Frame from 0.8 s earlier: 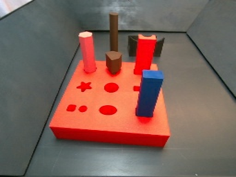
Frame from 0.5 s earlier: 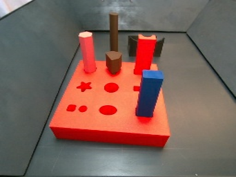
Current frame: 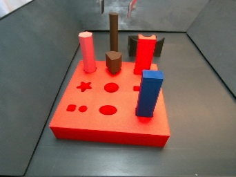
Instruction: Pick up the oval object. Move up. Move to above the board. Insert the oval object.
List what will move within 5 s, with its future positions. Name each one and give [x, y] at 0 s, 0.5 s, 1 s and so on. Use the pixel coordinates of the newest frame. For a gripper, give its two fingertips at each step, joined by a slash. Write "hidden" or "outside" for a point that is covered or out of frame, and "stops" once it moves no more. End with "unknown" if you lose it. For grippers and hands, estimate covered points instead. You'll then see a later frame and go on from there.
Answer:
brown oval peg: [114, 35] [114, 35] [114, 35] [114, 35] [114, 35] [115, 33] [117, 29] [117, 18] [116, 8] [114, 4] [115, 4]
gripper: [129, 17]/[105, 14] [125, 26]/[103, 21] [123, 30]/[105, 23] [123, 29]/[107, 22] [118, 27]/[111, 24] [120, 25]/[113, 22] [123, 23]/[115, 20] [122, 7]/[114, 5] outside outside outside

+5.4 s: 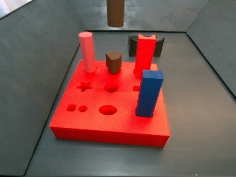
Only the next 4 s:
brown oval peg: [115, 7] [115, 10] [112, 29] [108, 44] [103, 57] [101, 69] [106, 77] [111, 82] [107, 95]
gripper: outside outside [124, 0]/[97, 0] [134, 32]/[107, 30] [120, 49]/[96, 45] [115, 62]/[92, 57] [121, 66]/[99, 61] [124, 73]/[104, 69] [117, 93]/[98, 88]

